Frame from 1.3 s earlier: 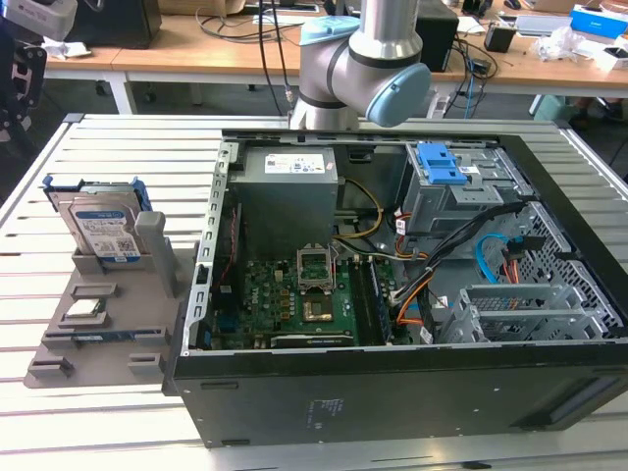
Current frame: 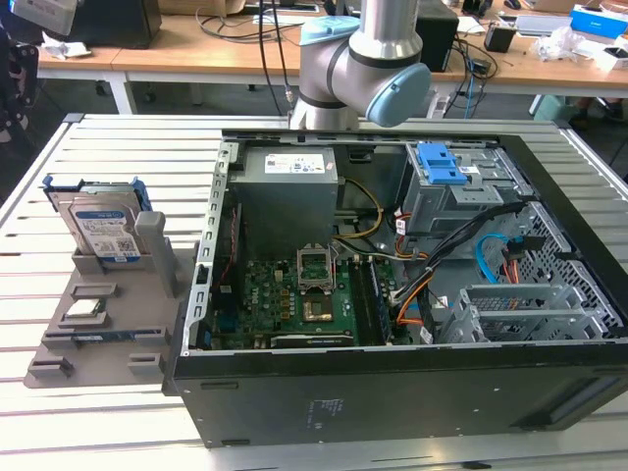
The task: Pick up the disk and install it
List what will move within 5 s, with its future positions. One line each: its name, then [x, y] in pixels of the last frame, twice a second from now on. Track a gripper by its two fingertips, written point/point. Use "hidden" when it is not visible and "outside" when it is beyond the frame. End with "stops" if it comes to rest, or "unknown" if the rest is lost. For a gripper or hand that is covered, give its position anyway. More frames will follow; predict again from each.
black two-finger gripper: [5, 167]/[27, 144] [5, 165]/[26, 143] [4, 164]/[26, 141] [4, 162]/[26, 139] [4, 160]/[26, 138] [4, 160]/[25, 137] [9, 156]/[30, 135] [15, 152]/[35, 131] [22, 148]/[42, 127] [25, 147]/[45, 125] [36, 150]/[55, 128]

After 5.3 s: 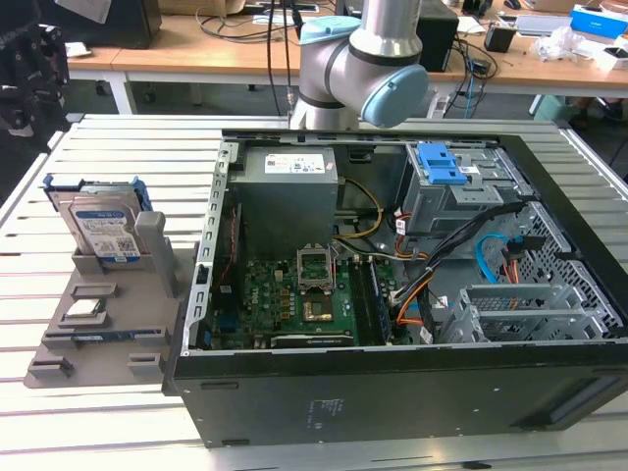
black two-finger gripper: [43, 152]/[63, 131] [48, 158]/[66, 135] [52, 162]/[69, 139] [53, 165]/[70, 142] [54, 167]/[71, 145] [55, 170]/[73, 147] [57, 172]/[74, 149] [59, 174]/[75, 152] [60, 176]/[76, 154] stops

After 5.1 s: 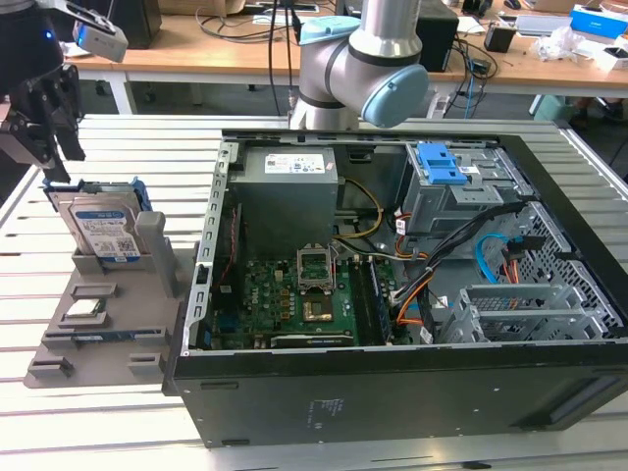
black two-finger gripper: [62, 182]/[78, 159] [63, 184]/[80, 161] [66, 188]/[81, 164] [69, 193]/[85, 170] [72, 196]/[87, 174] [75, 200]/[90, 178] [78, 204]/[93, 183] [82, 209]/[96, 187] [86, 215]/[99, 193] [89, 222]/[102, 200] [90, 222]/[101, 202]

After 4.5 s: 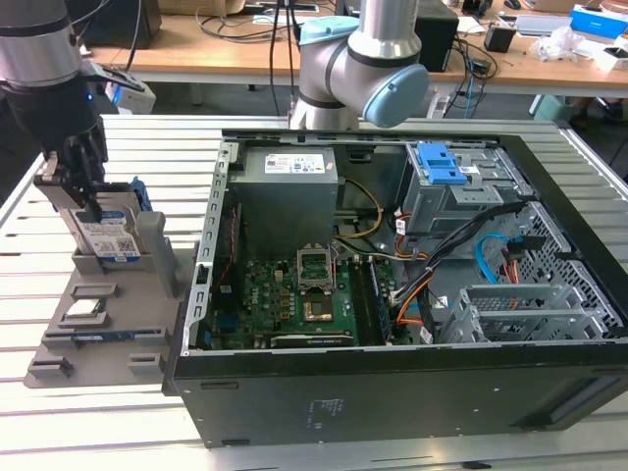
hard disk in blue caddy: [104, 226] [104, 225] [104, 225] [105, 224] [105, 224] [104, 222] [103, 221] [102, 219] [101, 217] [100, 214] [98, 212]
black two-finger gripper: [89, 222]/[102, 200] [90, 222]/[101, 202] [91, 221]/[100, 204] [91, 221]/[99, 206] [92, 221]/[98, 209] [91, 219]/[97, 207] [90, 217]/[96, 205] [89, 215]/[95, 204] [87, 213]/[94, 201] [86, 210]/[93, 198] [85, 207]/[92, 195]

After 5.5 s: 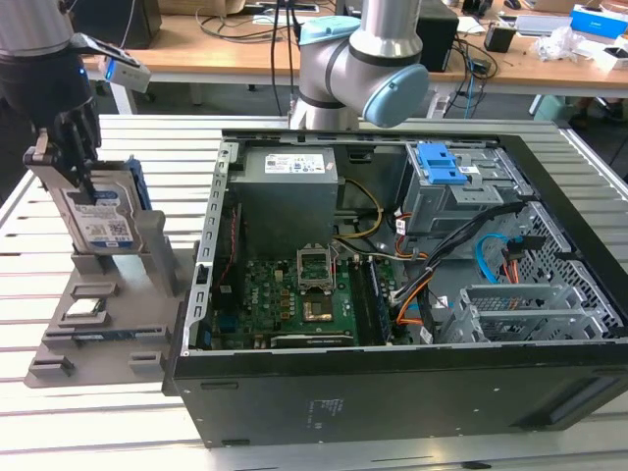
hard disk in blue caddy: [97, 209] [96, 206] [95, 203] [94, 200] [92, 198] [91, 194] [89, 191] [88, 187] [86, 184] [85, 179] [83, 175]
black two-finger gripper: [83, 204]/[90, 192] [82, 200]/[89, 189] [81, 197]/[88, 185] [80, 194]/[87, 183] [79, 192]/[86, 180] [77, 188]/[84, 176] [76, 184]/[83, 172] [74, 180]/[81, 168] [73, 176]/[80, 164] [71, 170]/[78, 158] [68, 165]/[76, 153]

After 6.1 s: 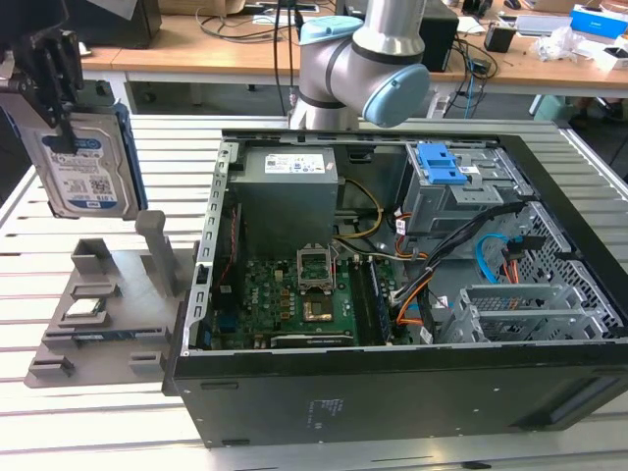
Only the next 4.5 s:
hard disk in blue caddy: [80, 165] [77, 158] [75, 154] [73, 148] [70, 140] [69, 134] [67, 129] [64, 121] [62, 115] [59, 106]
black two-finger gripper: [64, 153]/[72, 141] [61, 147]/[68, 135] [58, 141]/[66, 130] [56, 136]/[64, 124] [53, 128]/[61, 116] [51, 122]/[59, 110] [48, 115]/[56, 104] [45, 107]/[53, 96] [42, 101]/[51, 89] [38, 91]/[47, 79]

